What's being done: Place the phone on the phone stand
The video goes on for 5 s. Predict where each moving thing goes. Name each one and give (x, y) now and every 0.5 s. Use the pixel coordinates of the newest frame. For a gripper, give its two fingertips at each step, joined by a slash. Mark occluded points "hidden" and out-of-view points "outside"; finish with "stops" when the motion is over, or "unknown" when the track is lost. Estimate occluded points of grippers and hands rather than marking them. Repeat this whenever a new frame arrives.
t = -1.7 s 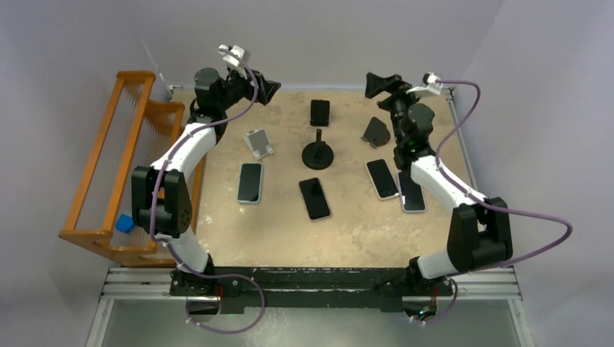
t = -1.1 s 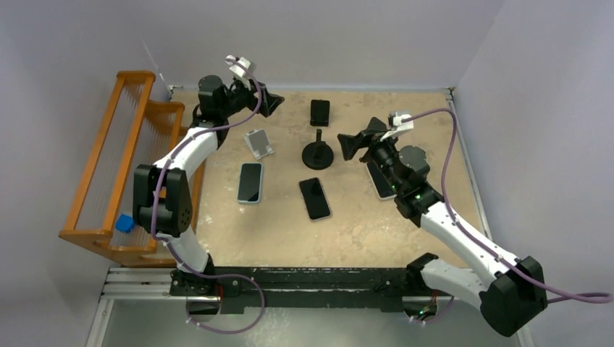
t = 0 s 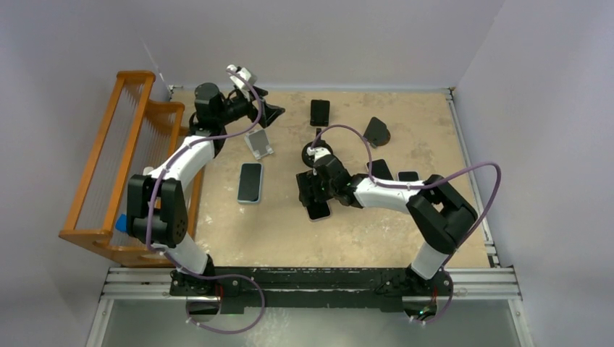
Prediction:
black phone with pinkish edge: (315, 198) (314, 203) (314, 209) (314, 214) (306, 205) (304, 201) (304, 195) (295, 155) (292, 142) (295, 148) (299, 150)
robot's left gripper: (268, 92)/(284, 109) (268, 106)/(283, 121) (285, 144)/(298, 156) (285, 167)/(298, 172) (296, 179)/(305, 181) (302, 188)/(303, 188) (303, 179)/(305, 179) (296, 139)/(297, 140) (285, 131)/(285, 132) (286, 135)/(285, 136) (293, 138)/(293, 138)
robot's right gripper: (300, 198)/(323, 189) (301, 201)/(321, 192) (297, 202)/(317, 194) (301, 212)/(321, 204) (294, 204)/(314, 196) (291, 199)/(311, 191) (290, 180)/(314, 171) (316, 174)/(328, 162) (318, 177)/(326, 160) (317, 176)/(325, 160) (313, 175)/(317, 170)

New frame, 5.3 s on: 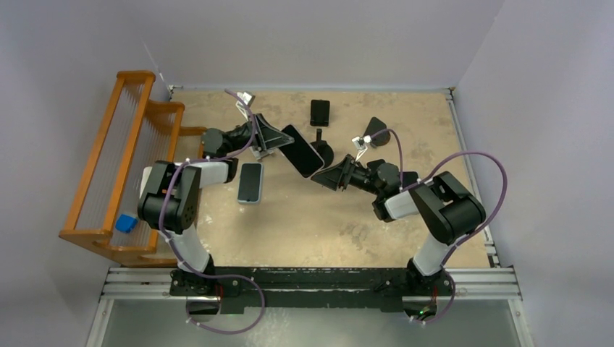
black phone with pinkish edge: (301, 150) (302, 151) (306, 152) (311, 140) (323, 113) (323, 129) (323, 133) (322, 142) (321, 148) stops
black round-base phone stand: (318, 151) (318, 151) (318, 151) (318, 151) (318, 151) (318, 151) (317, 151) (313, 148) (311, 147) (309, 148) (305, 147)
robot's left gripper: (294, 137)/(294, 138) (296, 138)/(295, 138) (300, 139)/(300, 139) (297, 141)/(297, 146) (300, 144)/(306, 155) (310, 143)/(315, 154) (322, 137)/(324, 148) (323, 138)/(323, 141) (318, 138)/(318, 141) (315, 139)/(315, 142) (311, 137)/(310, 140)
robot's right gripper: (311, 176)/(314, 174) (313, 174)/(315, 170) (307, 166)/(308, 163) (319, 159)/(319, 158) (331, 123)/(332, 121) (332, 136)/(332, 134) (331, 139)/(332, 137) (332, 144)/(332, 142) (330, 154)/(331, 152) (329, 154)/(329, 152) (335, 153)/(335, 152)

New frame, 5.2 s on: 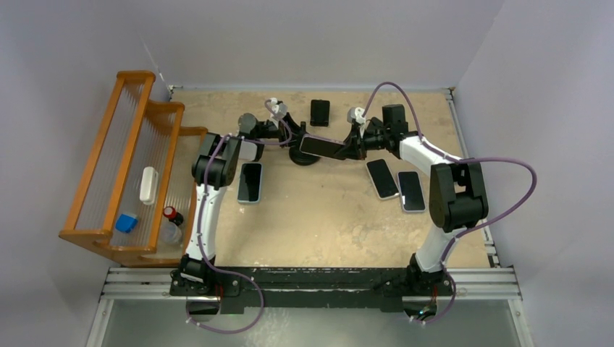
black phone with pinkish edge: (325, 148) (325, 146) (322, 144) (315, 145) (306, 143) (303, 143) (303, 144) (304, 144) (307, 146) stops
robot's left gripper: (311, 137)/(311, 140) (317, 135)/(317, 139) (323, 136)/(324, 139) (323, 136)/(323, 139) (320, 133)/(321, 136) (319, 132)/(320, 135) (319, 132)/(319, 135) (319, 132)/(319, 135) (318, 133)/(319, 136) (317, 130)/(318, 133) (313, 127)/(315, 130)
robot's right gripper: (335, 153)/(335, 151) (335, 151)/(336, 150) (332, 149)/(332, 148) (325, 152)/(325, 150) (314, 153)/(314, 151) (311, 155)/(311, 154) (311, 154)/(311, 153) (313, 153)/(314, 151) (323, 144)/(331, 135) (338, 153)/(348, 150) (349, 134)/(344, 147)

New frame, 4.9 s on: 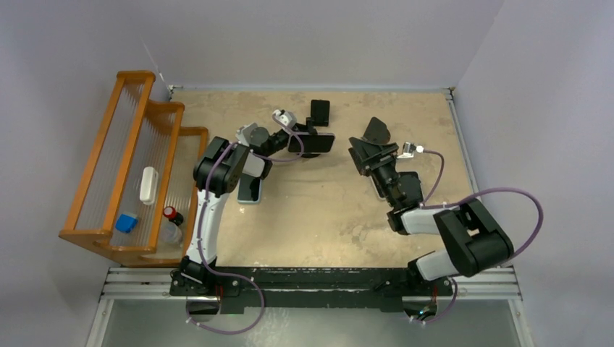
robot's right gripper: (351, 137)/(350, 147) (339, 120)/(328, 139) (329, 133)/(325, 156) (326, 135)/(321, 159) (326, 133)/(320, 156) (324, 133)/(318, 154) (321, 136)/(316, 152) (319, 130)/(315, 152) (317, 128)/(317, 151) (318, 132)/(320, 155) (320, 136)/(319, 159)

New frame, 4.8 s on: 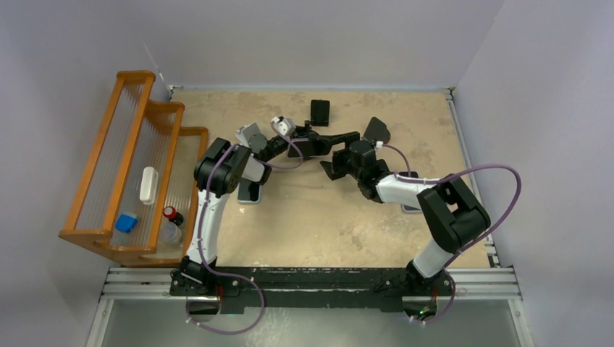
black phone with pinkish edge: (310, 147) (310, 147) (312, 147) (317, 147) (325, 142) (328, 138) (326, 137) (328, 136) (341, 137) (350, 140) (350, 141)
black round-base phone stand: (307, 141) (308, 141) (309, 142) (311, 143) (312, 143) (314, 143) (314, 143) (318, 141) (333, 142) (342, 143) (342, 144)
robot's left gripper: (313, 128)/(316, 132) (313, 129)/(316, 132) (314, 129)/(316, 132) (319, 130)/(321, 134) (320, 130)/(321, 134) (320, 130)/(322, 134) (320, 130)/(321, 133) (322, 132)/(322, 135) (340, 130)/(340, 133) (350, 130)/(350, 139) (317, 88)/(322, 104)
robot's right gripper: (320, 137)/(322, 161) (322, 134)/(319, 156) (325, 134)/(322, 153) (330, 130)/(335, 147) (327, 118)/(343, 127) (321, 117)/(342, 114) (316, 116)/(340, 109) (355, 65)/(388, 62) (376, 85)/(406, 93) (393, 86)/(419, 98) (407, 100)/(431, 116)

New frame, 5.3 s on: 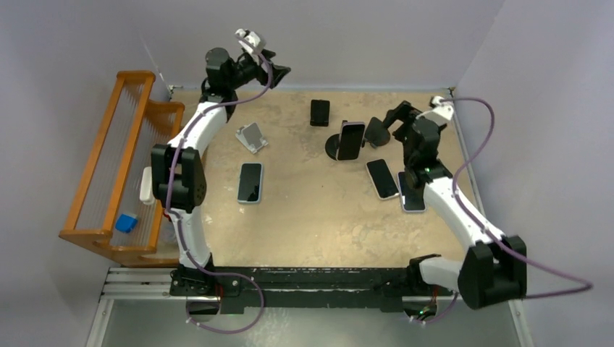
black phone with white edge: (382, 178) (382, 178) (382, 178) (382, 178) (382, 178) (381, 178) (380, 178) (378, 169) (378, 163) stops
robot's left gripper: (276, 55)/(289, 69) (253, 102)/(264, 108) (255, 89)/(266, 96) (254, 89)/(264, 97) (254, 89)/(265, 97) (254, 89)/(265, 97) (268, 89)/(276, 97) (305, 147)/(312, 153) (323, 163)/(331, 172) (321, 172)/(330, 181) (319, 175)/(327, 184)
robot's right gripper: (390, 111)/(415, 124) (377, 146)/(402, 155) (372, 167)/(398, 169) (366, 160)/(391, 161) (367, 169)/(392, 168) (367, 169)/(389, 168) (367, 167)/(388, 168) (370, 155)/(391, 160) (370, 162)/(378, 163) (368, 154)/(392, 165) (369, 149)/(392, 161)

